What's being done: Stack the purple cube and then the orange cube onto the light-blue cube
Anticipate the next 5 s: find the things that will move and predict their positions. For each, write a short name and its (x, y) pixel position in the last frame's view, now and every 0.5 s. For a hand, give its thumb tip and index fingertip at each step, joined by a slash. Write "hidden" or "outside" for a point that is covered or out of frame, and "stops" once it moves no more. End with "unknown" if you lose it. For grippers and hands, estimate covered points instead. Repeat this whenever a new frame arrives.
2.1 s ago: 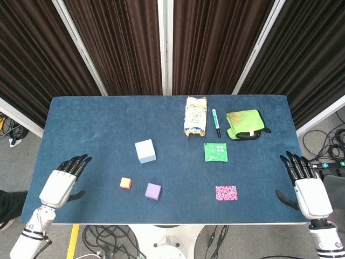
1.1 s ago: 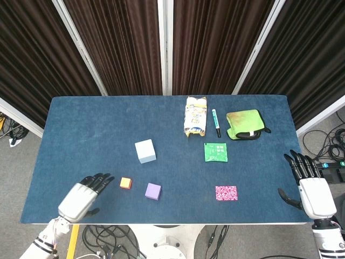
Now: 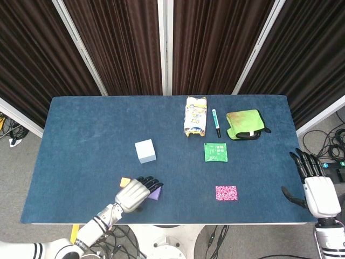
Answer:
purple cube: (153, 192) (153, 192) (153, 192) (153, 191) (152, 189) (144, 175) (144, 158) (148, 151) (147, 147) (145, 146) (143, 146)
left robot hand: (142, 209)/(163, 184) (147, 206)/(166, 184) (148, 202)/(164, 182) (150, 200)/(165, 182) (150, 197)/(162, 180) (142, 183)/(154, 166) (142, 167)/(152, 148) (148, 159)/(156, 140) (147, 154)/(155, 135) (146, 153)/(153, 134) (143, 155)/(151, 133)

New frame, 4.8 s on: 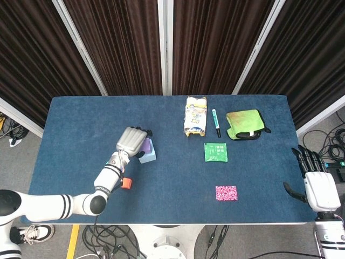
orange cube: (126, 183) (126, 183) (126, 183) (126, 183) (126, 183) (126, 183) (126, 183) (126, 183) (126, 183) (113, 173) (108, 148)
left robot hand: (144, 153)/(151, 134) (142, 158)/(151, 132) (119, 165)/(126, 141) (105, 178)/(113, 158) (110, 193)/(121, 176) (115, 192)/(125, 175) (119, 192)/(130, 174) (121, 191)/(130, 175) (124, 191)/(130, 176) (111, 180)/(116, 166) (107, 155)/(110, 140)

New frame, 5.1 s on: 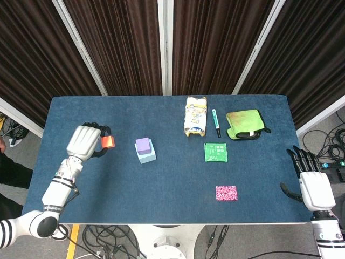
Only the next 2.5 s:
orange cube: (108, 142) (131, 145) (139, 144) stops
left robot hand: (107, 149)/(109, 134) (130, 152)/(134, 137) (138, 151)/(141, 136) (139, 149)/(142, 135) (140, 150)/(143, 135) (140, 152)/(143, 135)

